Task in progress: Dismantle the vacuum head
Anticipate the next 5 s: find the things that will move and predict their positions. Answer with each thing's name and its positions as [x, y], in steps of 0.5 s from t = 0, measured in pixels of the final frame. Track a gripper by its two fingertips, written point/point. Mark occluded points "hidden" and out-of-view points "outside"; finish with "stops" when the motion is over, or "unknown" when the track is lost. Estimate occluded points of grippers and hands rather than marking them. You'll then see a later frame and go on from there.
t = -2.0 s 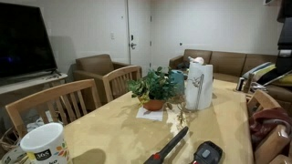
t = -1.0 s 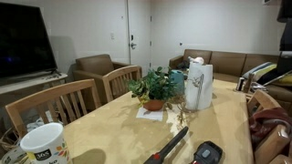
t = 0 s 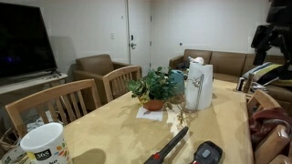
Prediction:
gripper: [257, 65]/[282, 78] [255, 73]/[266, 81] [259, 79]/[259, 79] [258, 79]/[259, 79] [239, 81]/[239, 82] [224, 88]/[224, 88] [222, 87]/[223, 87] [214, 93]/[214, 93] [195, 112]/[196, 112] [190, 117]/[190, 117] [189, 123]/[190, 123]

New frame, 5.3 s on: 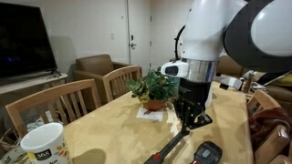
gripper: [185, 133]/[185, 133] [174, 139]/[174, 140] [163, 146]/[163, 146] [162, 147]/[162, 147] [163, 152]/[163, 152] [160, 154]/[160, 154] [157, 154]/[157, 154] stops

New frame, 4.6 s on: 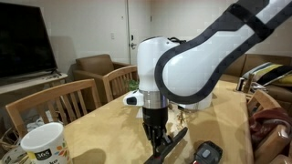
gray crevice nozzle with red button: [165, 149] [165, 149] [165, 150] [167, 150] [173, 151] stops
gripper: [157, 155]/[157, 155] [157, 155]/[157, 155] [157, 154]/[158, 154] [159, 154]/[159, 154] [164, 154]/[164, 154] [165, 155]/[165, 155] [164, 149]/[164, 149] [167, 149]/[168, 149] [172, 152]/[172, 152] [173, 155]/[173, 155] [171, 154]/[171, 154]

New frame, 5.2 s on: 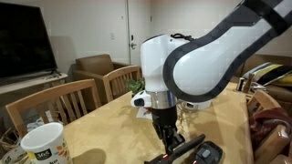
gray crevice nozzle with red button: [175, 152] [174, 152] [174, 152] [175, 155] [176, 155] [176, 155] [183, 156] [193, 156] [201, 155] [207, 153] [209, 153]
black vacuum head: [208, 155] [208, 155] [208, 155] [208, 155] [211, 156] [211, 156] [215, 158] [220, 159] [224, 161] [229, 162] [230, 162]
gripper: [169, 153]/[169, 153] [167, 154]/[167, 154] [167, 154]/[167, 154] [168, 156]/[168, 156] [168, 157]/[168, 157] [168, 157]/[168, 157] [171, 156]/[171, 156] [183, 156]/[183, 156] [197, 157]/[197, 157] outside outside

